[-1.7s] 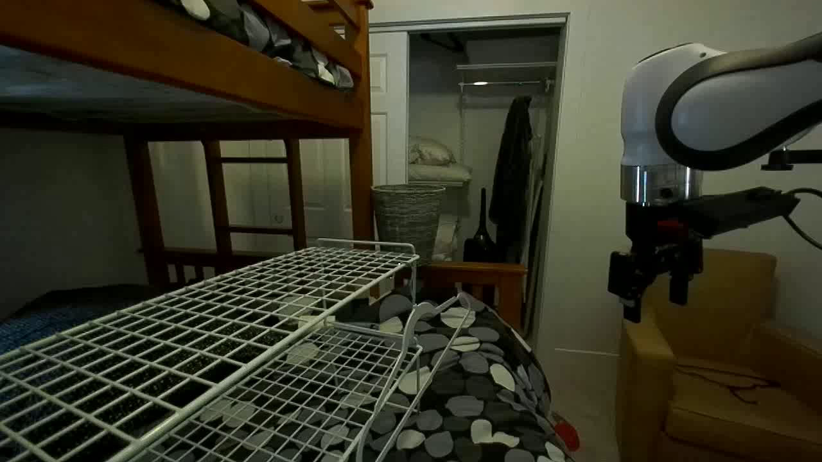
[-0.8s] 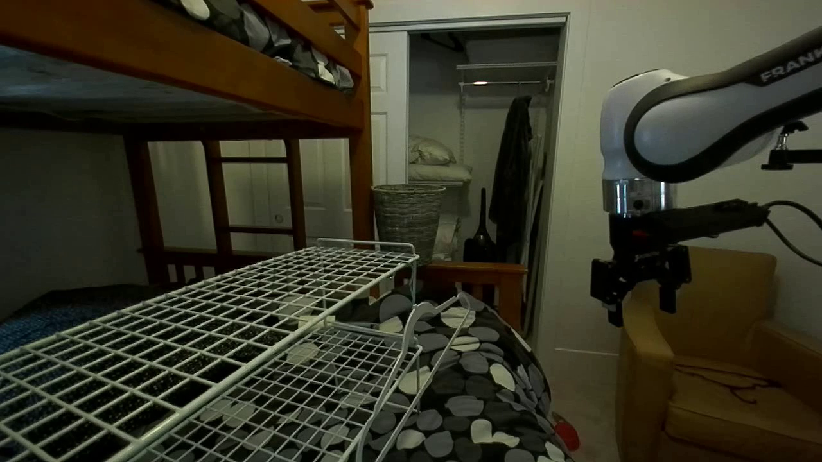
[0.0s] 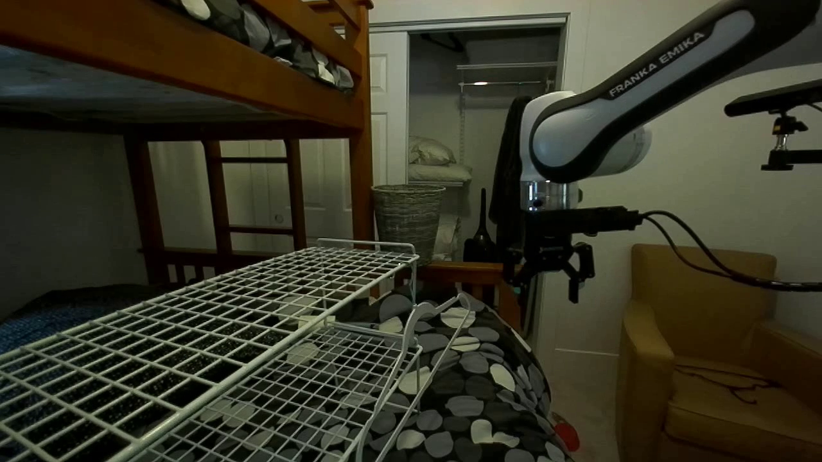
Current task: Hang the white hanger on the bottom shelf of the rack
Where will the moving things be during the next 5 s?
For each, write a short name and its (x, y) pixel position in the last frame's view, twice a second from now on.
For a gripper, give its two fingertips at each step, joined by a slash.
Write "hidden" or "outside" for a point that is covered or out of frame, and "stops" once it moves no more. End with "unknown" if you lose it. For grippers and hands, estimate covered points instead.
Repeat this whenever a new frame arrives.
gripper: (571, 302)/(524, 306) (556, 305)/(509, 309) (550, 303)/(504, 306) (530, 301)/(486, 301) (510, 299)/(467, 296) (497, 301)/(455, 297) (486, 307)/(445, 301) (475, 309)/(439, 303) (458, 311)/(446, 309) (449, 311)/(448, 310) (450, 309)/(448, 309)

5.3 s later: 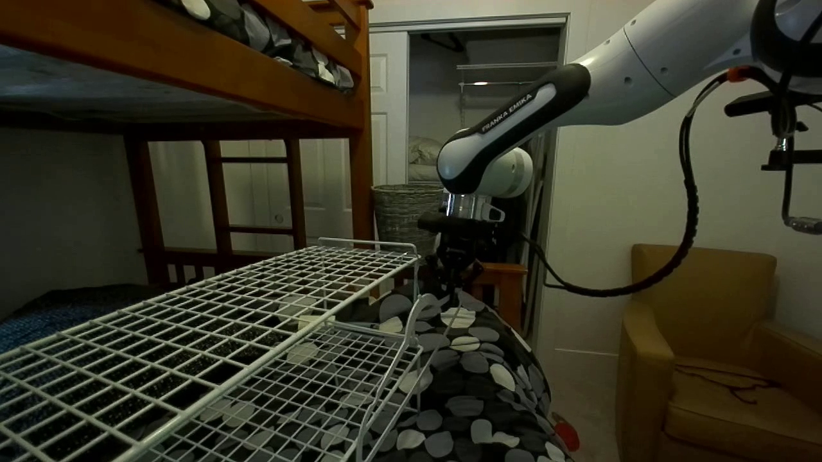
white clothes hanger: (412, 359) (414, 358) (416, 359) (417, 362) (419, 363) (424, 358) (430, 353) (434, 344) (432, 334) (438, 334) (461, 335)
gripper: (452, 303)/(450, 303) (456, 301)/(455, 300) (465, 307)/(463, 307) (470, 314)/(468, 314) (479, 317)/(477, 317) (484, 307)/(482, 306) (482, 299)/(481, 298) (483, 289)/(481, 289) (468, 274)/(466, 273) (468, 276)/(466, 276) (478, 275)/(476, 275)

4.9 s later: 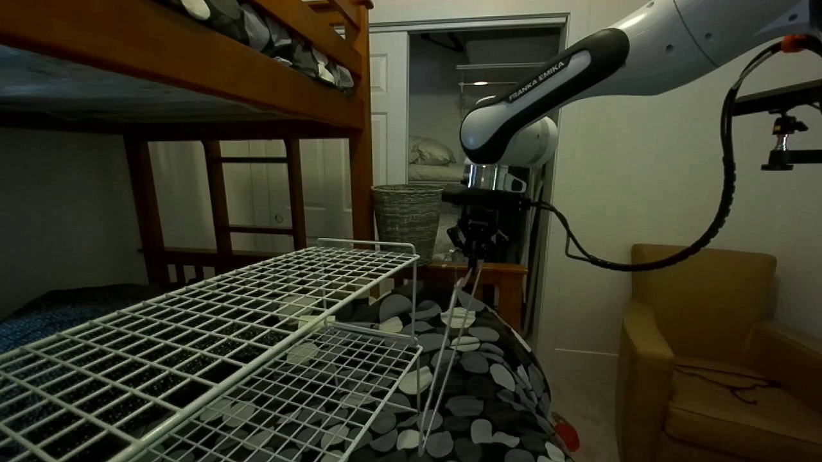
white clothes hanger: (451, 336) (489, 331) (520, 327) (512, 339) (498, 344) (484, 348) (466, 354) (454, 357) (449, 357) (444, 357) (435, 360)
gripper: (474, 275)/(472, 274) (497, 274)/(495, 273) (523, 273)/(522, 272) (500, 273)/(499, 273) (496, 273)/(494, 273) (464, 283)/(463, 283) (434, 292)/(432, 292) (418, 302)/(416, 303) (414, 303)/(413, 304) (411, 305)/(409, 305) (397, 310)/(396, 310)

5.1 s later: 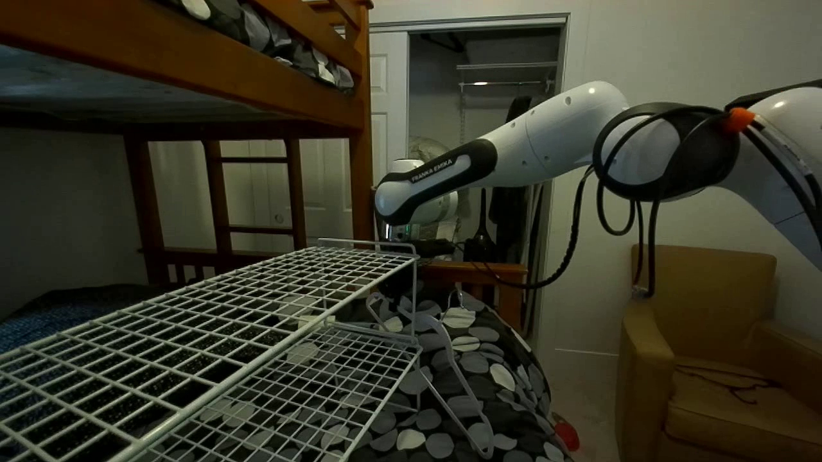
white clothes hanger: (434, 361) (427, 367) (423, 367) (426, 367) (435, 363) (445, 358) (438, 361) (426, 366) (417, 372) (412, 377) (410, 380)
gripper: (396, 310)/(395, 310) (383, 316)/(382, 316) (377, 318)/(375, 319) (380, 317)/(379, 318) (391, 312)/(390, 312) (395, 311)/(394, 312) (389, 319)/(388, 320) (388, 318)/(386, 318) (387, 318)/(385, 318) (393, 316)/(378, 318) (401, 309)/(368, 313)

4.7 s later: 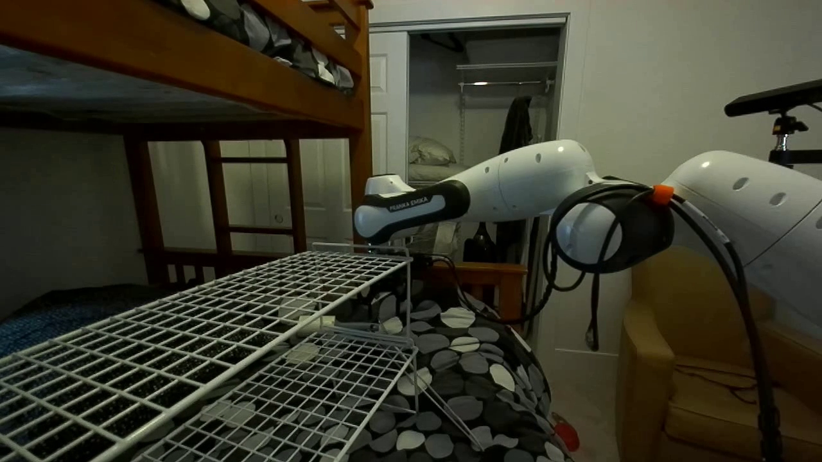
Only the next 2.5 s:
gripper: (397, 314)/(373, 317) (401, 304)/(368, 307) (410, 277)/(381, 281) (415, 255)/(386, 256) (423, 228)/(396, 229) (430, 204)/(405, 203)

